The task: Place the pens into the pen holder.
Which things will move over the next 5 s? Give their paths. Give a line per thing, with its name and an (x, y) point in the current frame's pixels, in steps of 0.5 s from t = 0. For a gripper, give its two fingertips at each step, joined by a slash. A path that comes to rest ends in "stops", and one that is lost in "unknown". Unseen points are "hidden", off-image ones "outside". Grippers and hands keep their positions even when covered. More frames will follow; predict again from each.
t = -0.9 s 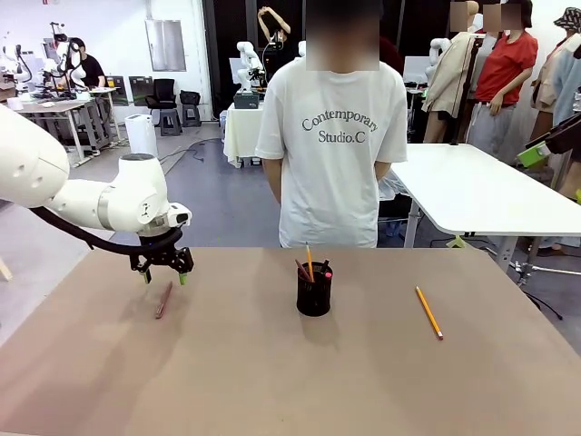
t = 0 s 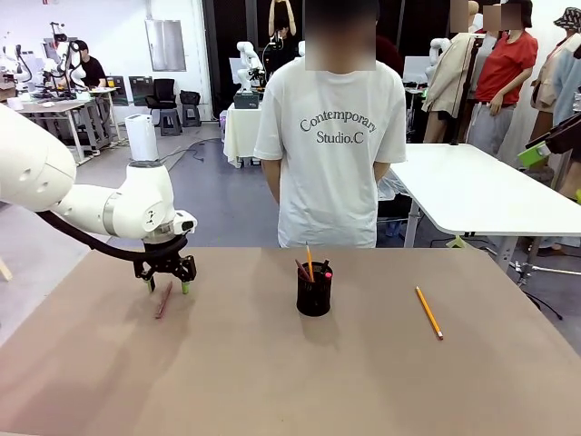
reddish-brown pen: (164, 300) (164, 300) (163, 301) (174, 297) (196, 270) (211, 264) (226, 258) (241, 254) (255, 250) (278, 249) (307, 250)
robot's left gripper: (183, 292)/(152, 290) (176, 294)/(159, 293) (168, 295)/(164, 295) (179, 291)/(176, 291) (203, 262)/(200, 263) (226, 248)/(224, 249) (230, 246)/(230, 245) (232, 243)/(232, 242) (254, 248)/(255, 246) (278, 233)/(279, 230) (311, 243)/(312, 240)

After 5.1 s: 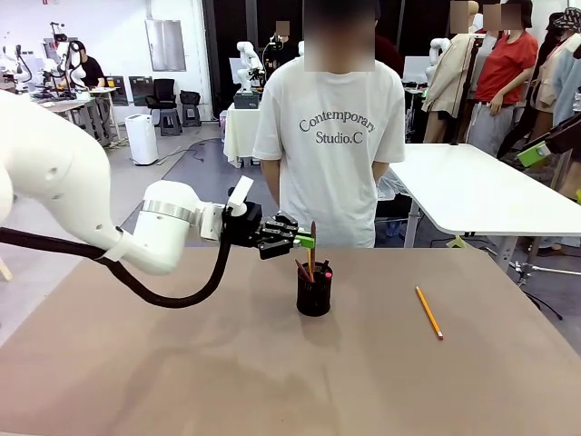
reddish-brown pen: (312, 251) (312, 248) (317, 287) stops
robot's left gripper: (314, 244)/(315, 240) (314, 242)/(315, 238) (313, 246)/(316, 237) (306, 252)/(315, 230) (295, 256)/(307, 229) (235, 269)/(251, 243) (202, 248)/(203, 222) (178, 216)/(170, 196) (154, 216)/(153, 197) stops

